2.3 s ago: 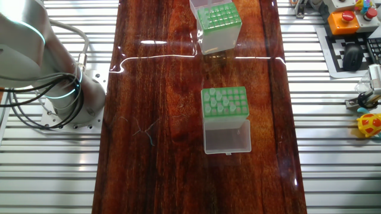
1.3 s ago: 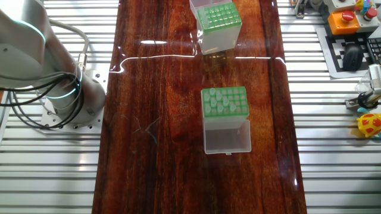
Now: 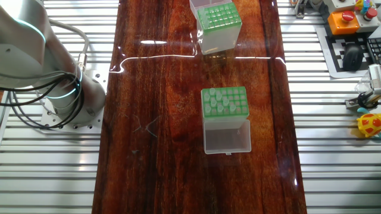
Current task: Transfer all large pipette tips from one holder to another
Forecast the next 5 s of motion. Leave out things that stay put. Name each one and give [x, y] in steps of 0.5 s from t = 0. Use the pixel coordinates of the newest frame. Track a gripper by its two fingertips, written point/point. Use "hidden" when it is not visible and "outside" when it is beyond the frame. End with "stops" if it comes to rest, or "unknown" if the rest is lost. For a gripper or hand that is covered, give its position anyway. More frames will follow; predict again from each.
large clear pipette tip: [208, 5] [207, 5] [207, 5] [207, 5] [207, 6] [208, 6] [208, 6] [208, 6] [208, 7] [208, 11] [209, 16]

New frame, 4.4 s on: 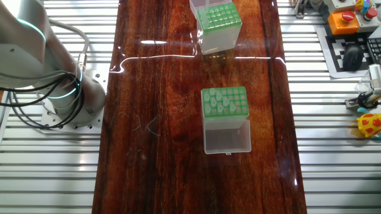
large clear pipette tip: [207, 10] [209, 15] stops
gripper: outside outside outside outside outside outside [209, 9]/[212, 15] [212, 11]/[215, 17] [215, 23]/[217, 29] [220, 51]/[222, 57] [221, 54]/[223, 61]

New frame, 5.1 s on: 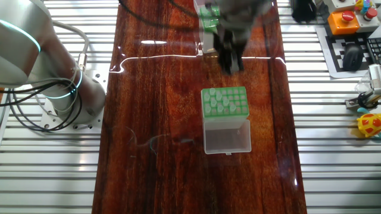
gripper: [223, 61]/[224, 68] [230, 81]/[231, 88] [230, 81]/[230, 88] [235, 98]/[235, 105] [234, 98]/[234, 105] [235, 100]/[235, 107] [235, 102]/[235, 109] stops

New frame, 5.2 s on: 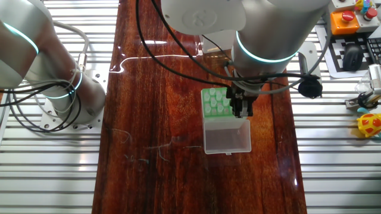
large clear pipette tip: [232, 111] [232, 111] [231, 111] [231, 110] [230, 105] [230, 101] [230, 99] [230, 98] [225, 83] [225, 80] [226, 78]
gripper: [236, 104]/[236, 111] [235, 104]/[236, 111] [234, 107]/[235, 110] [235, 105]/[235, 108] [234, 97]/[234, 100] [235, 88]/[235, 91] [235, 88]/[235, 91] [235, 88]/[236, 91] [230, 68]/[230, 71] stops

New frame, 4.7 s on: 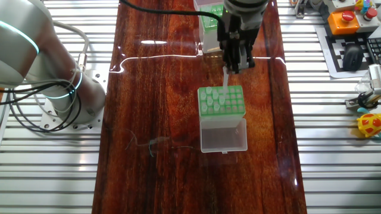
large clear pipette tip: [226, 81] [226, 76] [227, 69] [227, 58] [227, 42] [224, 17] [223, 11] [222, 9] [220, 7] [219, 5] [217, 4]
gripper: [230, 67]/[230, 70] [230, 67]/[231, 70] [233, 48]/[234, 51] [232, 34]/[233, 37] [232, 32]/[233, 34] outside outside outside outside outside outside

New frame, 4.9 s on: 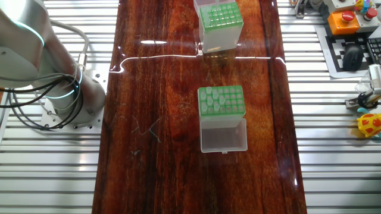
large clear pipette tip: [217, 4] [214, 4] [211, 5] [210, 5] [211, 7] [211, 14] stops
gripper: outside outside outside outside outside outside outside outside outside outside [216, 14]/[217, 21]

